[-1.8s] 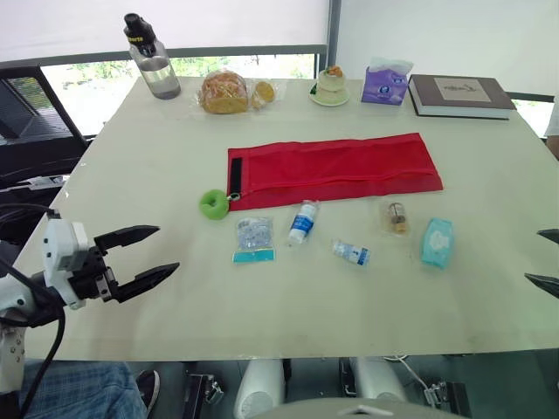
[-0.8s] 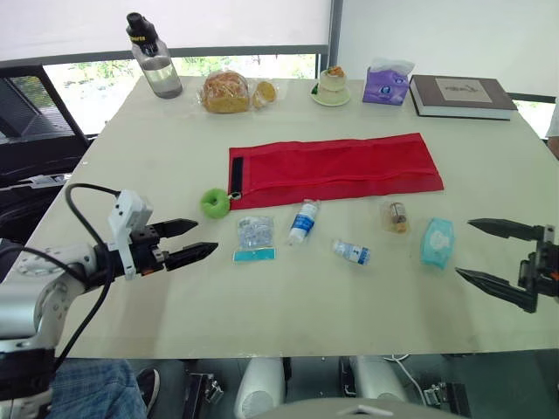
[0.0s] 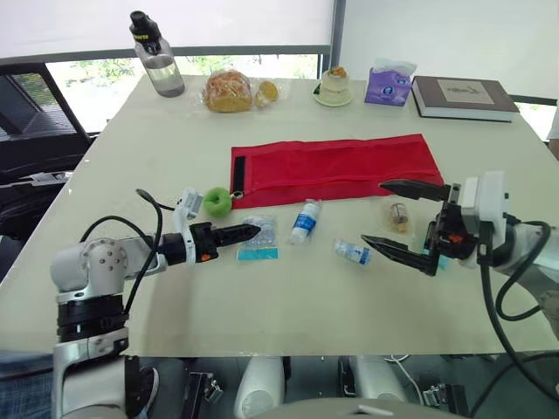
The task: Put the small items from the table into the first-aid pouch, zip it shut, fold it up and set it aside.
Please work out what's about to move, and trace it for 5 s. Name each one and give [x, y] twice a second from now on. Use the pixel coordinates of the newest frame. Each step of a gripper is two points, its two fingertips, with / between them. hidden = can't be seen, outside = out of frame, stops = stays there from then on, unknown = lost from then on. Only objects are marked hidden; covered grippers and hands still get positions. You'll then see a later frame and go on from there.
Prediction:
red first-aid pouch: [334, 170] [334, 170] [334, 170] [334, 170] [334, 170] [334, 170] [334, 170] [334, 170] [335, 171] [342, 176] [349, 181]
clear packet with teal header: [258, 237] [269, 237] [271, 221] [301, 189] [316, 179] [327, 176] [339, 184] [349, 192] [349, 200] [337, 199] [324, 199]
large white bandage roll with blue label: [305, 222] [308, 222] [310, 222] [312, 223] [310, 222] [308, 222] [308, 222] [308, 222] [309, 223] [309, 227] [310, 232]
left gripper: [259, 228]/[261, 230] [262, 231]/[262, 233] [259, 217]/[259, 219] [286, 186]/[286, 188] [303, 178]/[303, 181] [314, 177]/[314, 180] [268, 175]/[284, 188] [234, 171]/[263, 194] [251, 164]/[276, 192] [273, 181]/[287, 198] [294, 197]/[299, 203]
right gripper: [378, 184]/[361, 236] [379, 183]/[359, 232] [378, 182]/[358, 229] [351, 178]/[324, 199] [333, 178]/[317, 187] [319, 178]/[317, 181] [330, 186]/[328, 188] [340, 194]/[338, 197] [340, 201]/[338, 204] [328, 200]/[326, 203] [316, 199]/[314, 202]

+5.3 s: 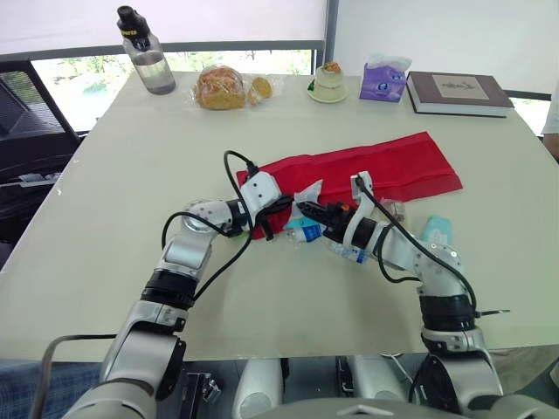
red first-aid pouch: [348, 182] [343, 182] [337, 182] [337, 182] [334, 182] [330, 182] [327, 180] [329, 180] [335, 181] stops
green apple: [241, 223] [241, 225] hidden hidden hidden hidden [245, 238] stops
clear packet with teal header: [305, 207] [293, 216] [286, 216] [287, 216] [286, 216] [284, 215] [289, 216] [294, 216] [295, 221] [297, 225] [297, 228]
small white bandage roll: [349, 251] [343, 244] hidden hidden hidden [334, 240] [338, 242] [343, 243] stops
teal wipes pack: [436, 240] [433, 238] [428, 238] [430, 238] [427, 238] [424, 238] [428, 240] [434, 242] [437, 243] hidden hidden
right gripper: [298, 203]/[297, 205] [285, 210]/[284, 213] [279, 210]/[278, 213] [280, 211]/[279, 214] [278, 209]/[278, 212] [276, 207]/[276, 211] [278, 204]/[277, 207] [282, 203]/[281, 206] [290, 202]/[290, 206] [298, 208]/[297, 212] [303, 219]/[302, 222]

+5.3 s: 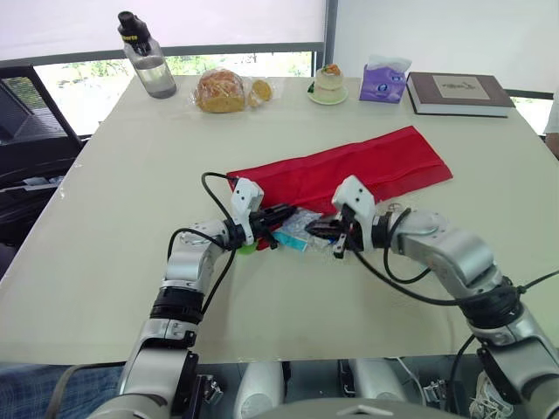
red first-aid pouch: [339, 182] [341, 183] [340, 183] [339, 183] [339, 183] [339, 183] [337, 180] [338, 182] [335, 185] [313, 183] [309, 183]
green apple: [245, 240] [245, 240] [244, 240] [243, 239] [243, 239] [244, 238] [245, 240] [246, 240] [239, 242] [208, 235] [197, 231]
clear packet with teal header: [298, 230] [296, 230] [293, 228] [291, 222] [290, 218] [289, 213] [282, 197] [282, 195] [279, 200] [253, 192] [241, 191]
left gripper: [295, 206]/[297, 209] [296, 208]/[297, 210] [296, 209]/[297, 211] [295, 208]/[295, 211] [295, 208]/[296, 210] [295, 207]/[296, 209] [292, 203]/[293, 207] [294, 203]/[295, 206] [289, 207]/[290, 210] [259, 200]/[260, 203] [246, 200]/[248, 203]
right gripper: [307, 226]/[305, 229] [301, 230]/[300, 233] [296, 229]/[295, 231] [293, 224]/[292, 227] [293, 221]/[292, 225] [293, 219]/[292, 223] [281, 205]/[279, 208] [284, 202]/[282, 206] [305, 205]/[304, 208] [346, 193]/[344, 196] [405, 194]/[398, 203]

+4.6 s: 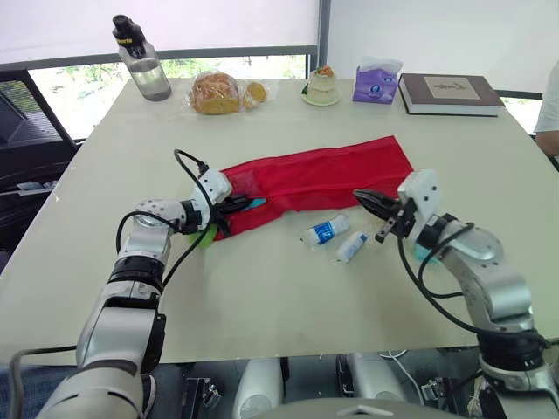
red first-aid pouch: [307, 182] [307, 183] [298, 180] [293, 179] [292, 179] [291, 179] [292, 179] [305, 181] [312, 184] [307, 186] [307, 187]
green apple: [201, 233] [194, 230] [180, 223] [173, 220] [172, 219] [171, 219] [172, 218] [186, 215] [189, 213] [183, 213] [182, 215]
clear packet with teal header: [246, 189] [239, 190] [228, 186] [222, 183] [221, 183] [220, 183] [221, 183] [236, 183] [240, 184] [238, 185] hidden
left gripper: [252, 198]/[252, 201] [244, 197]/[247, 203] [231, 183]/[242, 202] [252, 171]/[265, 199] [292, 164]/[302, 196] [289, 167]/[295, 190] [296, 181]/[298, 187] [308, 187]/[309, 190] [310, 189]/[311, 192] [301, 183]/[302, 186] [300, 185]/[301, 188]
right gripper: [355, 190]/[353, 193] [405, 193]/[396, 205] [406, 186]/[386, 216] [407, 179]/[380, 216] [407, 172]/[379, 209] [408, 169]/[378, 205] [407, 164]/[377, 202] [409, 168]/[378, 205] [416, 177]/[388, 215] [445, 190]/[424, 230] [466, 177]/[450, 223]

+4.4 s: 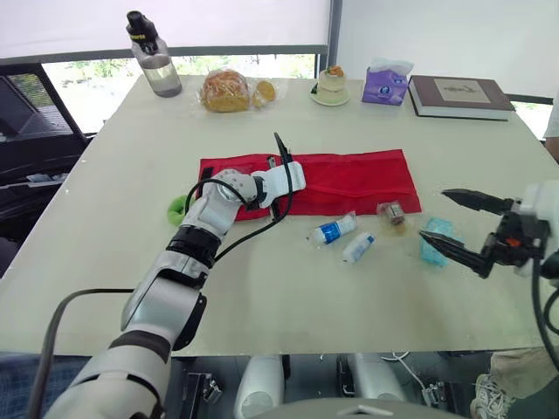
red first-aid pouch: [307, 186] [307, 187] [307, 188] [307, 189] [305, 188] [306, 186] [311, 185] [314, 185] [320, 186] [328, 188] [337, 190]
green apple: [183, 212] [182, 214] [181, 216] [180, 217] [179, 217] [181, 216] [187, 214] [190, 214] [197, 215] [208, 217] [218, 219]
large white bandage roll with blue label: [332, 230] [332, 230] [332, 230] [332, 230] [332, 230] [330, 230] [329, 230] [329, 230] [336, 224] [348, 213] [359, 202]
left gripper: [301, 182]/[302, 186] [301, 184]/[301, 188] [300, 186]/[301, 190] [299, 187]/[300, 190] [297, 186]/[298, 190] [300, 185]/[301, 188] [305, 184]/[306, 188] [308, 185]/[309, 188] [316, 186]/[317, 189] [326, 188]/[327, 190] [337, 189]/[338, 192]
right gripper: [440, 192]/[418, 231] [462, 180]/[445, 224] [484, 167]/[472, 217] [519, 167]/[511, 216] outside [486, 196]/[480, 240] [377, 193]/[378, 234] [338, 207]/[342, 235] [336, 209]/[339, 229] [342, 202]/[341, 216] [348, 195]/[344, 203]

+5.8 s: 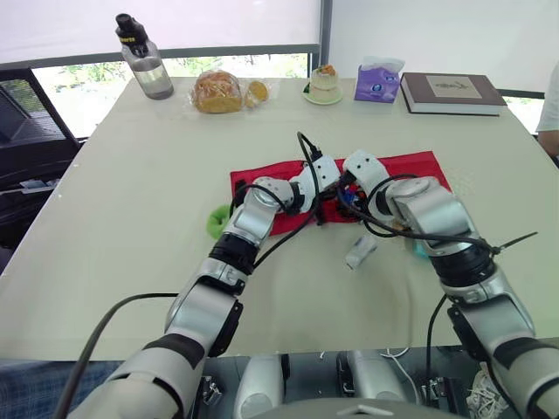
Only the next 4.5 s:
red first-aid pouch: [341, 191] [341, 193] [341, 193] [341, 194] [341, 193] [339, 192] [340, 193] [336, 191] [330, 189] [330, 187]
green apple: [222, 223] [222, 223] [221, 224] [221, 224] [220, 224] [219, 223] [219, 223] [215, 223] [209, 221] [209, 218]
large white bandage roll with blue label: [353, 198] [353, 202] [349, 199] [345, 195] [339, 191] [328, 185] [330, 185] [326, 184] [319, 181] [321, 178]
left gripper: [341, 189]/[341, 192] [343, 191]/[344, 194] [343, 191]/[344, 194] [343, 192]/[344, 194] [341, 191]/[342, 194] [337, 189]/[338, 191] [338, 189]/[339, 192] [333, 188]/[334, 190] [324, 184]/[325, 187] [326, 182]/[327, 184]
right gripper: [344, 186]/[340, 196] [383, 181]/[369, 205] [368, 185]/[359, 202] [353, 190]/[348, 200] [339, 193]/[337, 197] [328, 191]/[326, 195] [356, 188]/[352, 195] [453, 182]/[447, 208] [541, 180]/[538, 224] [461, 194]/[465, 241]

